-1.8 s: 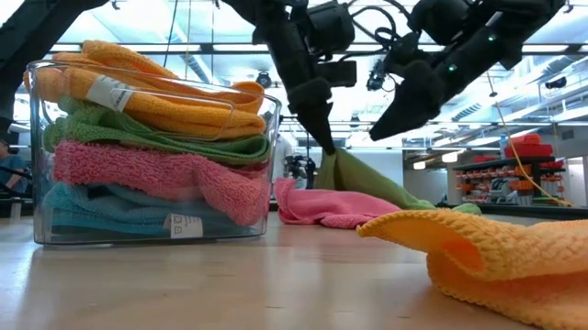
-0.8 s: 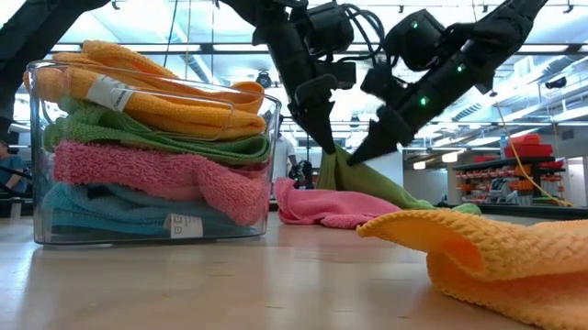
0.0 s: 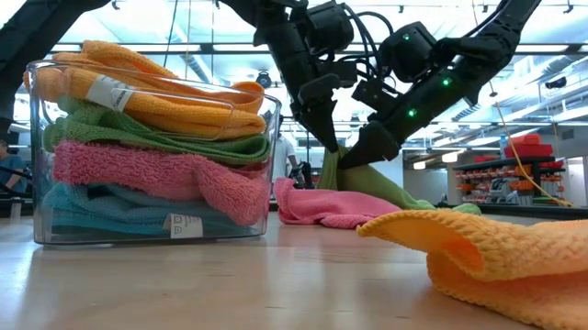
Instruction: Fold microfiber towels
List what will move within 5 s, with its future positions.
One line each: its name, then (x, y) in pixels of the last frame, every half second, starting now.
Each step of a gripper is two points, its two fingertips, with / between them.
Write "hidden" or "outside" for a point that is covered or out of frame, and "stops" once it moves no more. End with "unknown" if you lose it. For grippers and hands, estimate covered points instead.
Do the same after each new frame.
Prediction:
green microfiber towel: (375, 188) (374, 187) (374, 188) (379, 185) (387, 175) (395, 168) (404, 159) (406, 135) (408, 111) (408, 91) (406, 91)
robot's left gripper: (336, 151)/(337, 151) (328, 153)/(329, 152) (321, 172)/(334, 169) (332, 169)/(341, 169) (345, 161)/(357, 160) (351, 159)/(363, 156) (348, 141)/(361, 136) (344, 126)/(356, 121) (349, 82)/(358, 84) (346, 68)/(359, 73) (350, 78)/(359, 83)
robot's right gripper: (340, 168)/(344, 163) (343, 168)/(343, 168) (346, 172)/(347, 171) (351, 163)/(352, 163) (358, 140)/(359, 140) (366, 122)/(367, 123) (376, 101)/(377, 103) (385, 69)/(387, 71) (384, 25)/(386, 29) (382, 15)/(384, 19) (381, 13)/(382, 16)

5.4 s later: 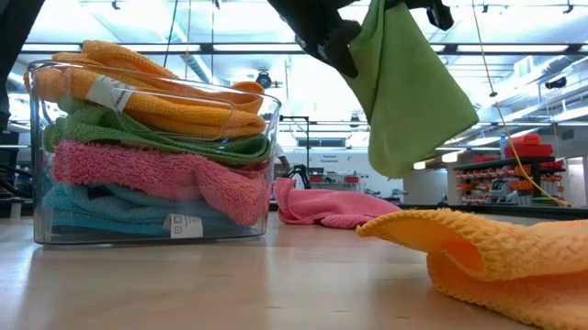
green microfiber towel: (408, 93) (403, 90) (424, 97) (445, 105) (367, 128) (360, 130) (366, 131) (367, 149) (362, 171) (359, 184) (360, 193)
robot's left gripper: (356, 76)/(356, 76) (340, 39)/(340, 38) outside (329, 6)/(329, 6) (334, 61)/(334, 61) (330, 66)/(331, 66) (329, 68)/(330, 67) (315, 121)/(316, 119) (311, 152)/(311, 151) (307, 180)/(307, 180) (299, 178)/(304, 176)
robot's right gripper: (381, 13)/(382, 16) (384, 9)/(384, 12) outside (427, 11)/(425, 15) (403, 81)/(402, 81) (399, 84)/(398, 84) (435, 108)/(432, 110) (417, 126)/(415, 127) (408, 168)/(407, 168) (405, 193)/(404, 193) (411, 185)/(408, 187)

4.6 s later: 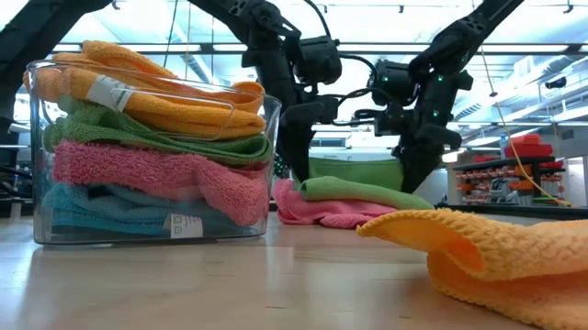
green microfiber towel: (358, 186) (360, 195) (360, 195) (360, 195) (360, 195) (359, 193) (358, 190) (357, 188) (357, 177) (357, 170) (358, 169)
robot's left gripper: (306, 182)/(307, 182) (296, 170)/(302, 167) (303, 141)/(305, 130) (303, 133)/(305, 124) (250, 108)/(248, 99) (231, 89)/(229, 81) (225, 81)/(224, 73) (226, 81)/(224, 74) (263, 96)/(265, 86) (293, 137)/(300, 130) (301, 157)/(312, 158)
robot's right gripper: (406, 196)/(405, 196) (417, 180)/(415, 182) (431, 128)/(424, 140) (394, 131)/(386, 140) (367, 180)/(359, 176) (347, 194)/(340, 176) (342, 200)/(337, 182) (337, 183)/(337, 176) (338, 168)/(338, 168) (340, 144)/(340, 144) (341, 141)/(342, 141)

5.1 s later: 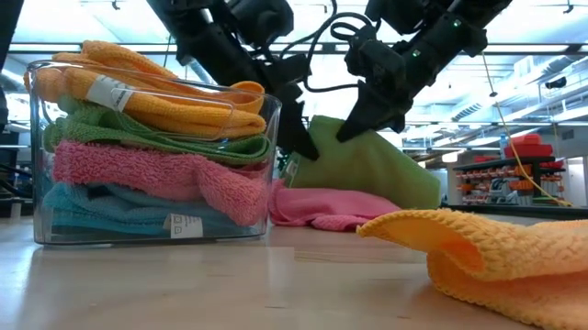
green microfiber towel: (358, 169) (356, 162) (354, 155) (337, 135) (315, 127) (314, 130) (313, 131) (313, 131) (330, 129) (341, 151) (357, 171)
robot's left gripper: (304, 158)/(315, 159) (308, 169)/(314, 170) (321, 154)/(322, 154) (317, 102)/(317, 101) (310, 96)/(311, 95) (306, 98)/(306, 98) (304, 99)/(305, 98) (292, 98)/(293, 96) (313, 92)/(312, 91) (314, 134)/(314, 135) (328, 142)/(328, 143)
robot's right gripper: (341, 140)/(342, 141) (339, 137)/(339, 138) (347, 130)/(348, 133) (374, 84)/(379, 96) (375, 67)/(376, 84) (331, 81)/(339, 94) (309, 118)/(322, 124) (320, 145)/(321, 147) (344, 131)/(344, 131) (362, 154)/(362, 153) (376, 172)/(372, 170)

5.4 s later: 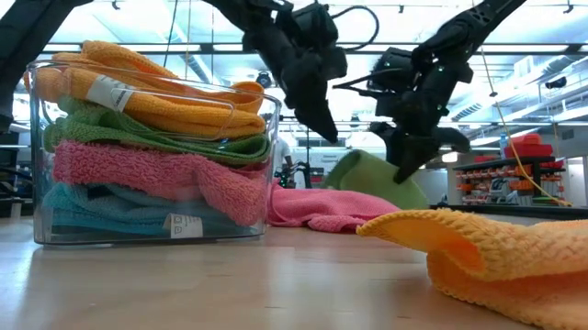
green microfiber towel: (372, 185) (381, 197) (381, 197) (381, 197) (381, 197) (382, 189) (416, 188) (446, 198) (454, 204) stops
robot's left gripper: (336, 142)/(336, 137) (320, 136)/(322, 126) (295, 122)/(297, 116) (300, 113)/(303, 106) (298, 114)/(301, 108) (297, 117)/(300, 111) (307, 113)/(310, 107) (313, 108)/(317, 102) (316, 107)/(319, 100) stops
robot's right gripper: (396, 182)/(387, 179) (435, 177)/(418, 177) (380, 166)/(381, 169) (360, 185)/(363, 192) (361, 198)/(359, 204) (358, 169)/(358, 170) (401, 150)/(401, 151) (450, 193)/(453, 194) (433, 189)/(442, 189) (413, 156)/(422, 161) (422, 186)/(419, 185)

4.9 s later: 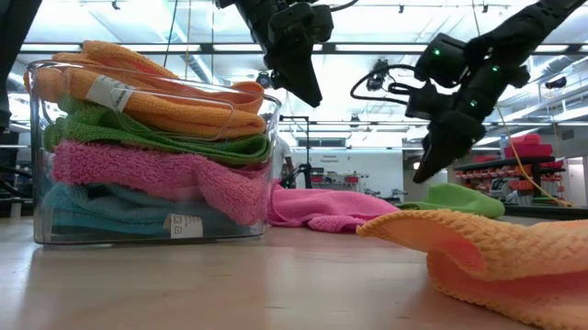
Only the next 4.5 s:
green microfiber towel: (454, 204) (454, 204) (454, 204) (454, 204) (455, 204) (455, 204) (456, 202) (451, 193) (440, 188) (430, 190)
robot's left gripper: (319, 106)/(321, 101) (318, 106)/(320, 101) (313, 109)/(313, 105) (305, 113)/(305, 108) (305, 113)/(305, 108) (299, 115)/(299, 111) (291, 118)/(290, 114) stops
robot's right gripper: (418, 181)/(416, 182) (440, 188)/(452, 194) (450, 171)/(468, 177) (453, 193)/(477, 200) (442, 199)/(466, 205) (446, 216)/(472, 217) (451, 215)/(464, 215) (459, 192)/(460, 192) (436, 182)/(437, 182) (422, 186)/(423, 185)

